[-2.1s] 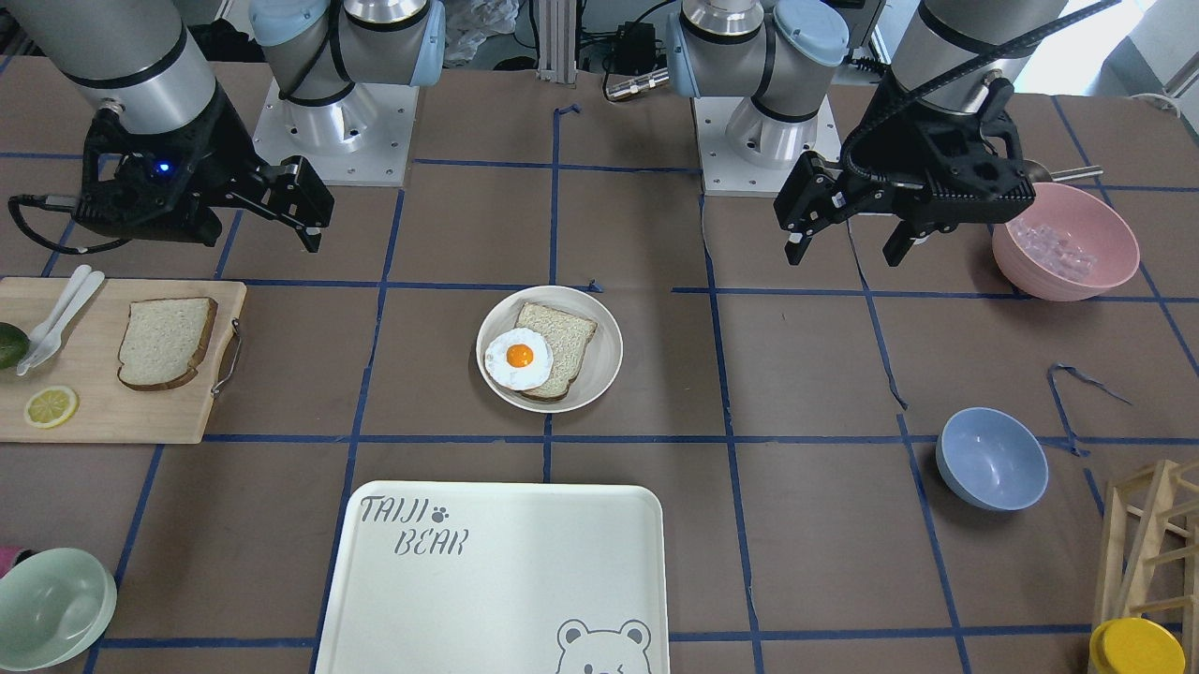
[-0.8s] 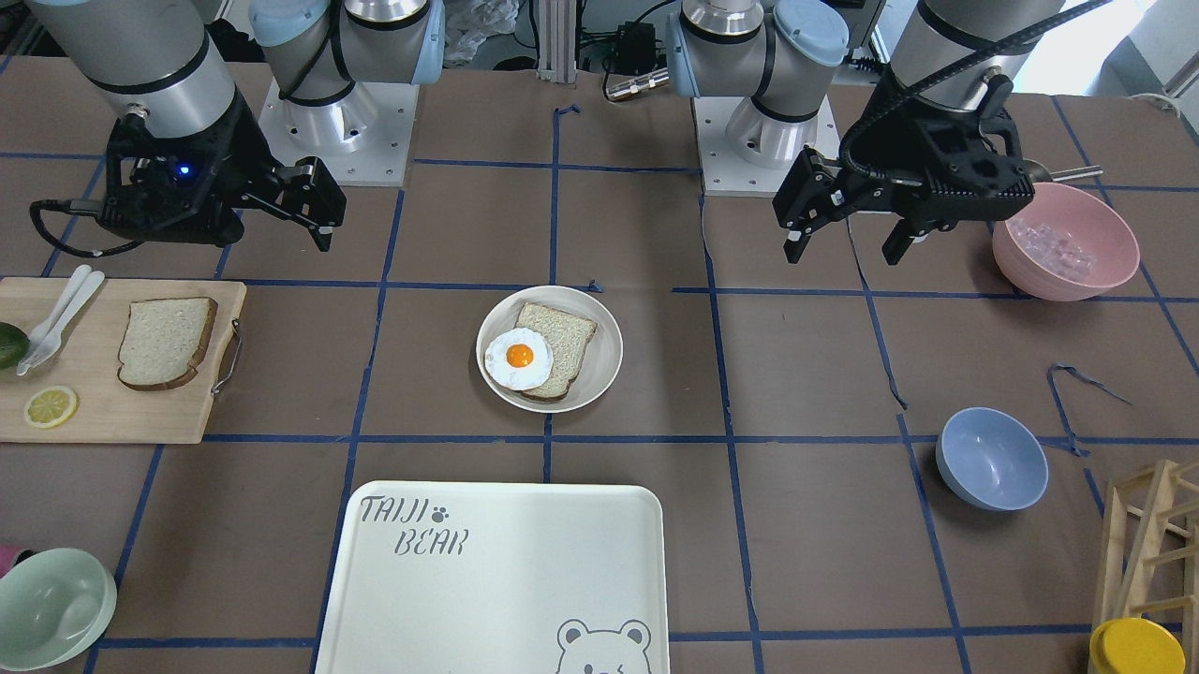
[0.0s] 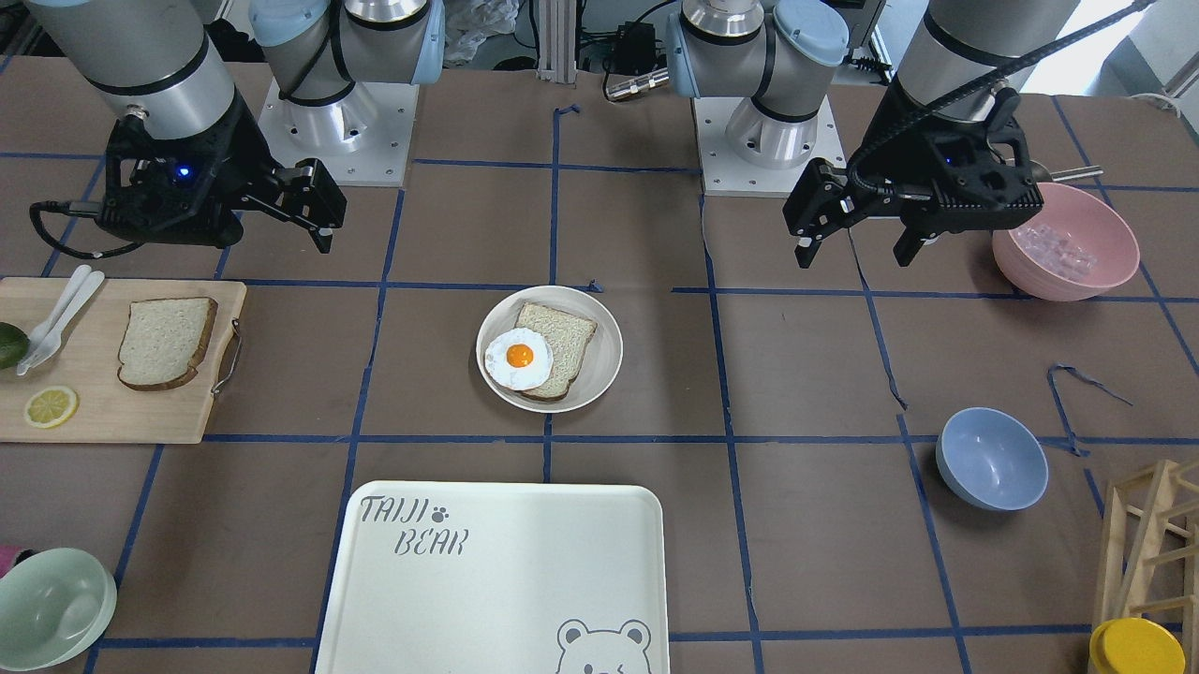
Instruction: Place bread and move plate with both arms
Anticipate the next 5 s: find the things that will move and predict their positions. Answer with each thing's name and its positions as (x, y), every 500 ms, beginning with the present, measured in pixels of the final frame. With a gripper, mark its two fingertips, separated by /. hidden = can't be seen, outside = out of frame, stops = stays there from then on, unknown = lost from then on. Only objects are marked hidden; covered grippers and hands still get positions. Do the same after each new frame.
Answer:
robot's right gripper: (323, 245)/(229, 241) (321, 247)/(227, 242) (318, 249)/(225, 244) (309, 251)/(215, 244) (221, 291)/(134, 271) (204, 346)/(132, 322) (182, 378)/(125, 351) (183, 386)/(134, 359) (187, 387)/(138, 361) (196, 382)/(152, 357) (187, 375)/(164, 362)

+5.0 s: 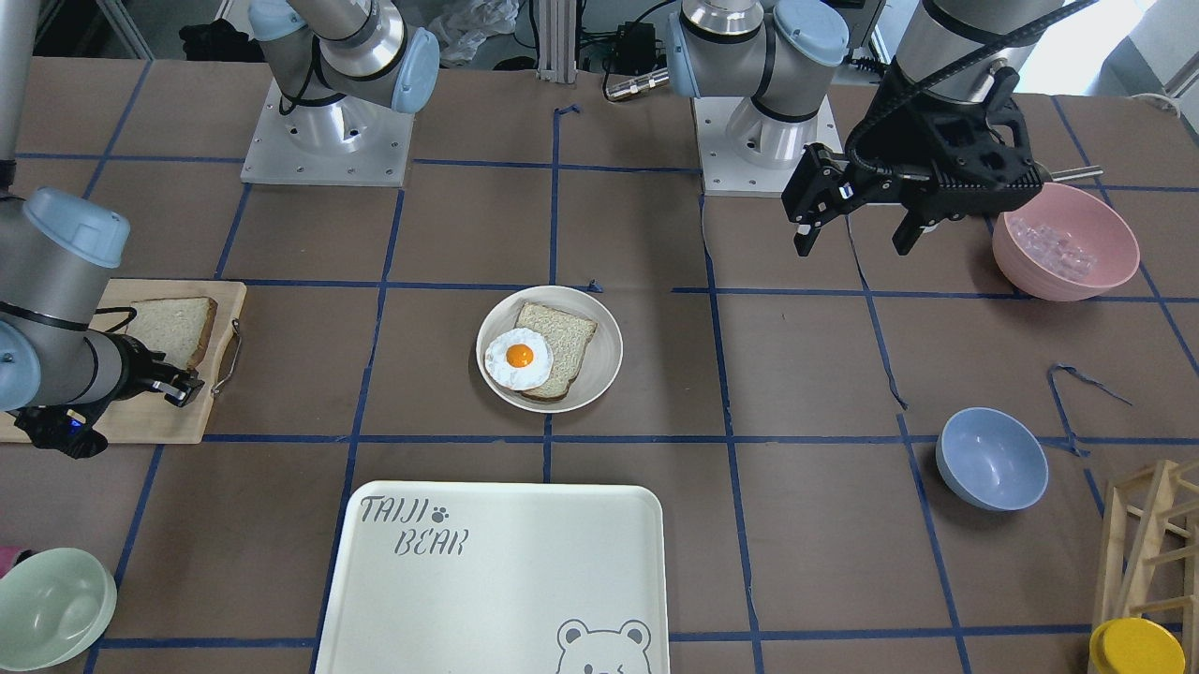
plain bread slice: (167, 343) (155, 336) (150, 333) (156, 328) (197, 323) (325, 314) (408, 315) (469, 321) (530, 328) (548, 335) (548, 342)
robot's right gripper: (187, 375)/(164, 362) (171, 367)/(169, 366) (160, 357)/(158, 356) (137, 343)/(135, 342) (206, 334)/(204, 333) (386, 318)/(384, 316) (509, 316)/(507, 314) (546, 321)/(544, 319) (544, 329)/(543, 327) (541, 340)/(540, 338) (552, 376)/(529, 340)

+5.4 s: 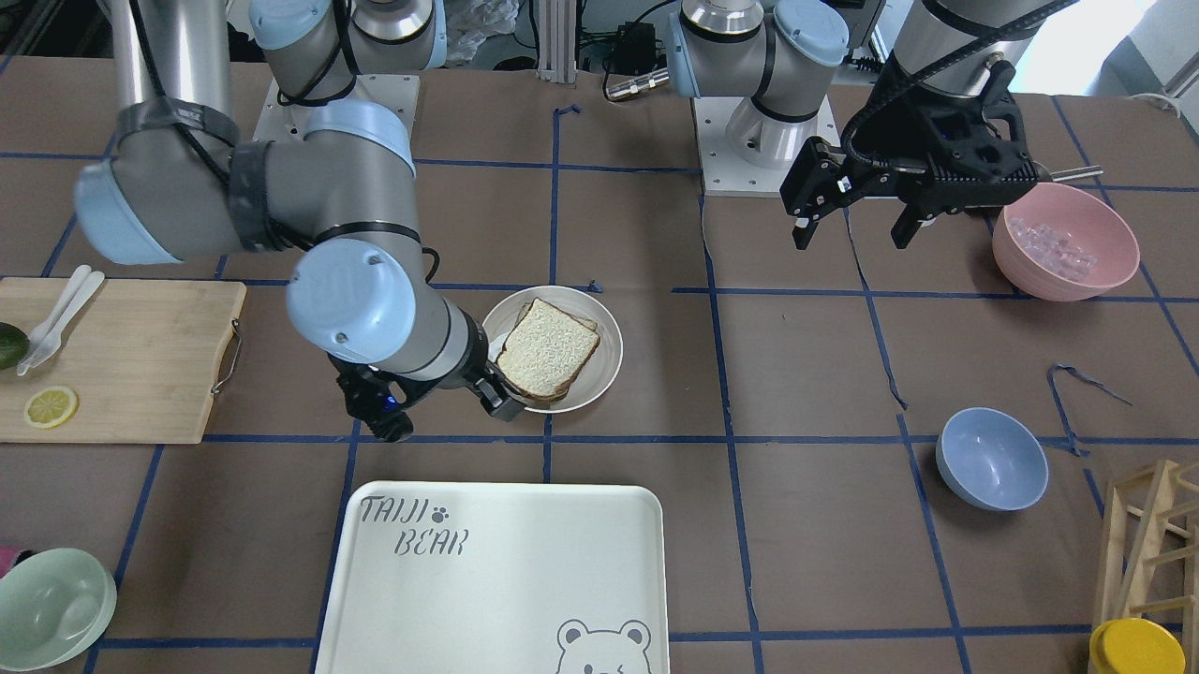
robot's left gripper: (891, 240)/(802, 242) (891, 240)/(802, 242) (890, 240)/(801, 242) (889, 240)/(801, 242) (873, 261)/(788, 264) (772, 300)/(697, 300) (683, 301)/(621, 310) (661, 302)/(607, 315) (648, 320)/(600, 333) (629, 331)/(613, 335) (622, 332)/(620, 333)
robot's right gripper: (515, 392)/(475, 342) (425, 366)/(358, 331) (377, 297)/(289, 290) (319, 289)/(224, 279) (319, 285)/(223, 276) (318, 281)/(222, 273) (319, 273)/(223, 264) stops

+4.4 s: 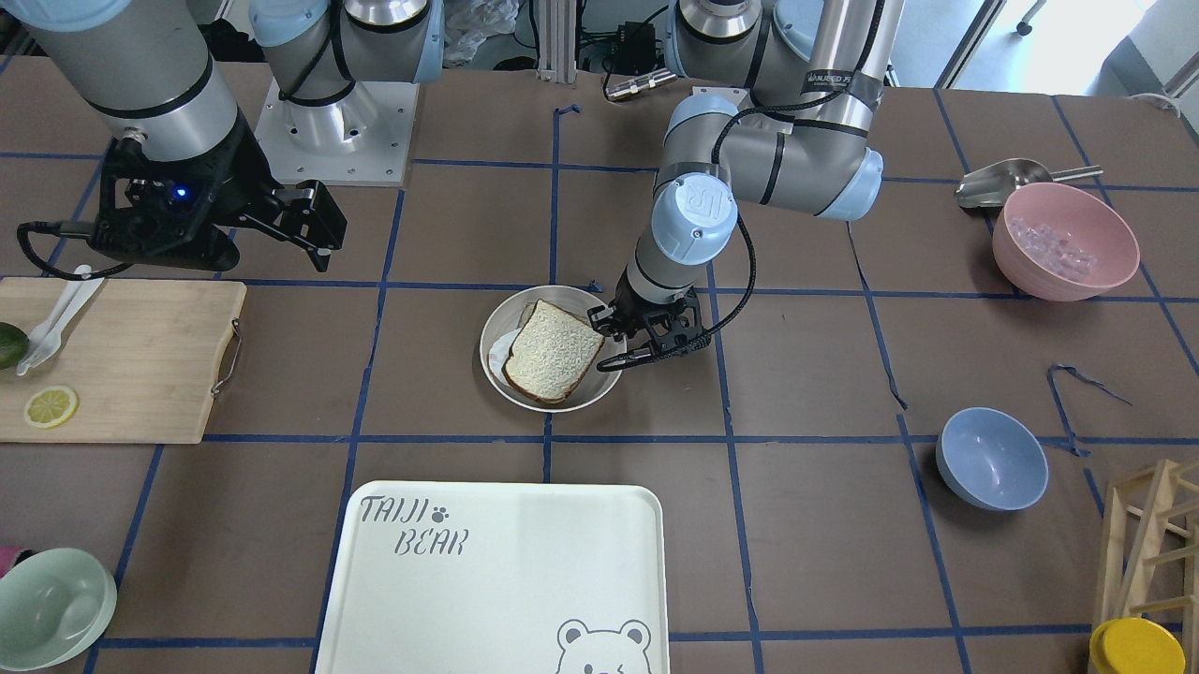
plain bread slice: (553, 350) (557, 359) (559, 374) (557, 401) (552, 460) (547, 521) (538, 561) (530, 600) stops
round white plate: (553, 348) (555, 354) (556, 366) (556, 392) (550, 449) (543, 508) (534, 545) (525, 582) stops
bread slice with fried egg: (547, 352) (549, 359) (550, 372) (549, 399) (542, 457) (536, 515) (527, 553) (519, 591) stops
robot's left gripper: (631, 330)/(612, 335) (624, 332)/(618, 334) (624, 336)/(621, 337) (623, 358)/(620, 358) (624, 383)/(622, 384) (620, 452)/(617, 453) (605, 526)/(602, 527) (600, 549)/(598, 551) (601, 549)/(597, 550) (623, 541)/(586, 552) (660, 479)/(591, 492)

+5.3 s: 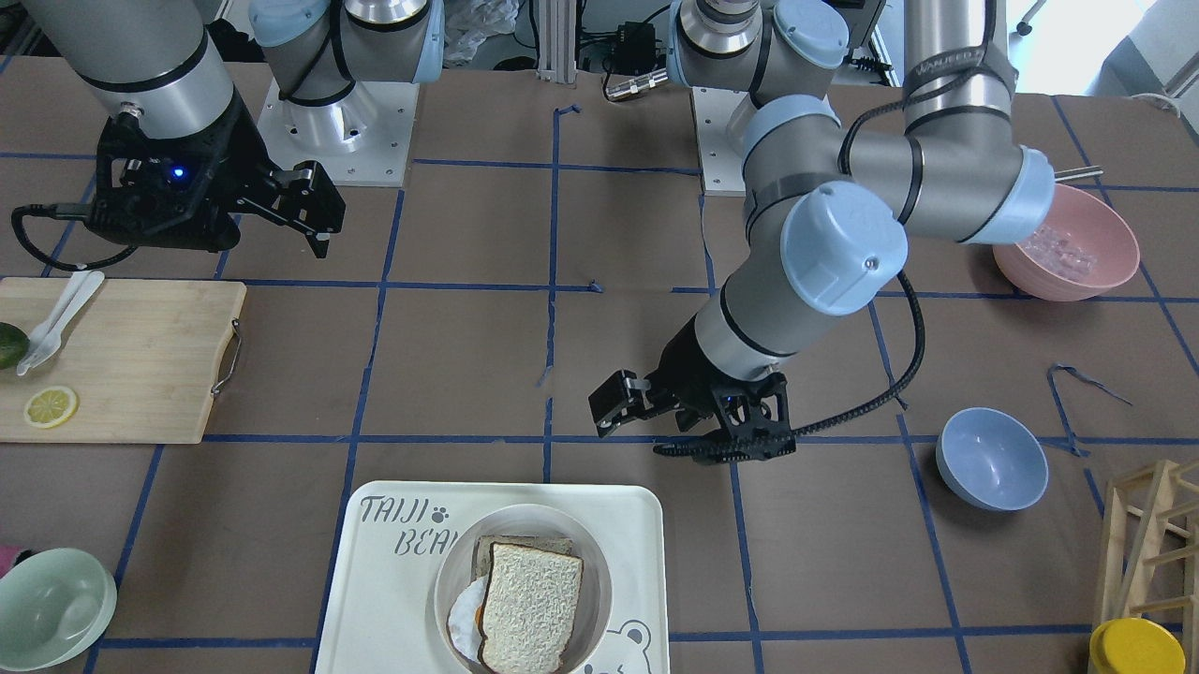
robot's left gripper: (681, 413)/(608, 420) (730, 300)/(652, 300) (778, 261)/(693, 256) (805, 258)/(714, 246) (828, 258)/(734, 250) stops

